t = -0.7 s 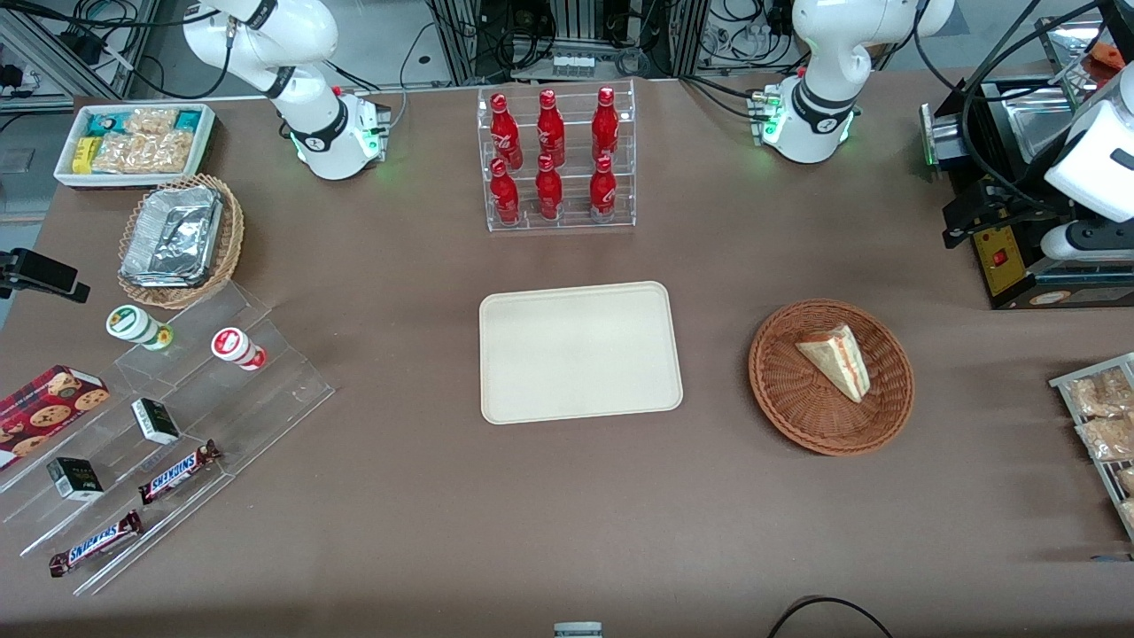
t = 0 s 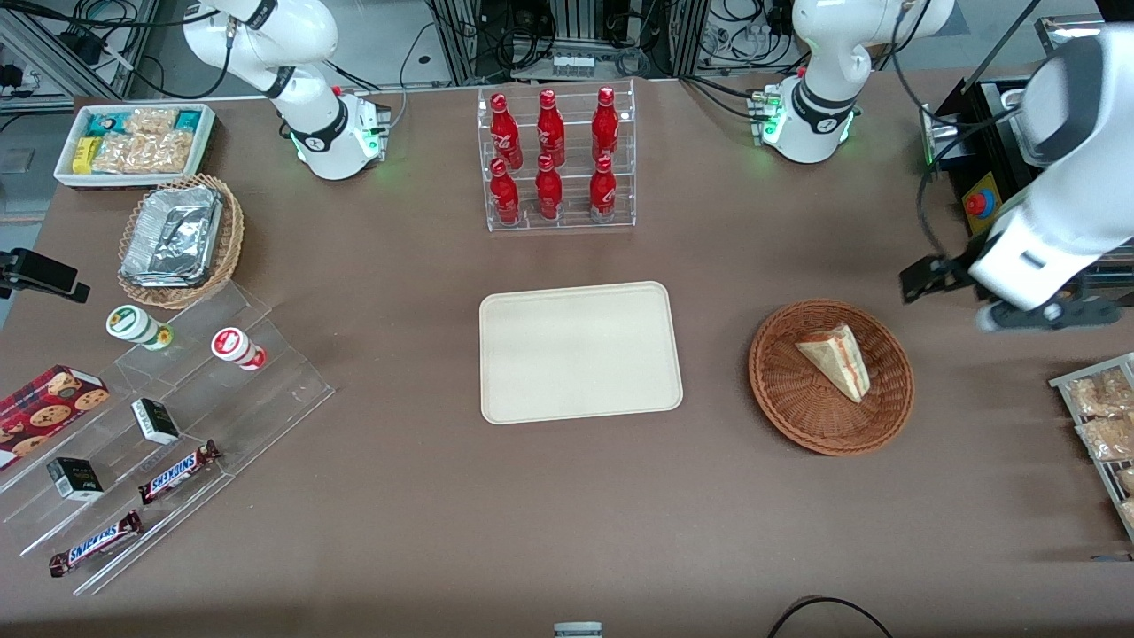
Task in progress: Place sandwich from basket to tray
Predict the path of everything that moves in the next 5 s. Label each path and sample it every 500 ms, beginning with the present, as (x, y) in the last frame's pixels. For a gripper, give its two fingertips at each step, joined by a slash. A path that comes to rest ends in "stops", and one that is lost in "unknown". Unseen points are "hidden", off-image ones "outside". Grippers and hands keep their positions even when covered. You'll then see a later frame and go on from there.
wrapped triangular sandwich: (836, 360) (836, 362) (836, 365) (838, 369) (788, 339) (679, 340) (628, 343) (597, 344) (585, 344) stops
gripper: (904, 300)/(970, 296) (846, 345)/(889, 322) (822, 356)/(860, 332) (830, 357)/(844, 348) (805, 315)/(814, 312) (663, 304)/(673, 302) (601, 320)/(609, 319) (583, 329)/(590, 329) (571, 328)/(600, 326) (614, 320)/(671, 309) (780, 305)/(843, 285)

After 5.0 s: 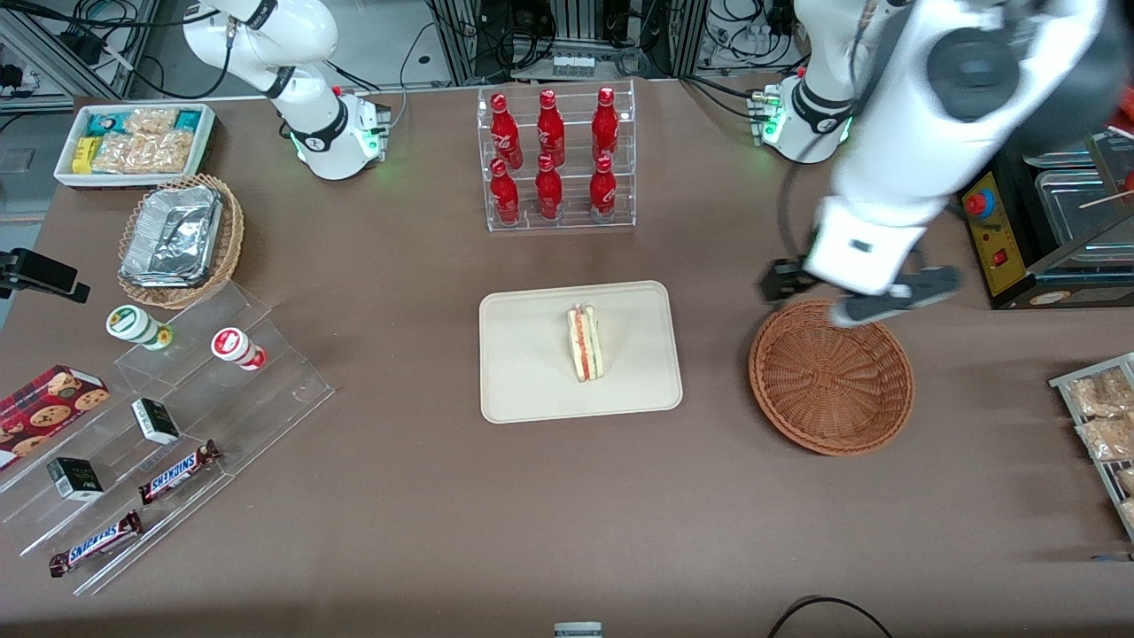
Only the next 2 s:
gripper: (776, 306)/(839, 285) (898, 290)/(966, 275) (975, 264)/(1048, 256) (976, 248)/(1053, 247) unknown

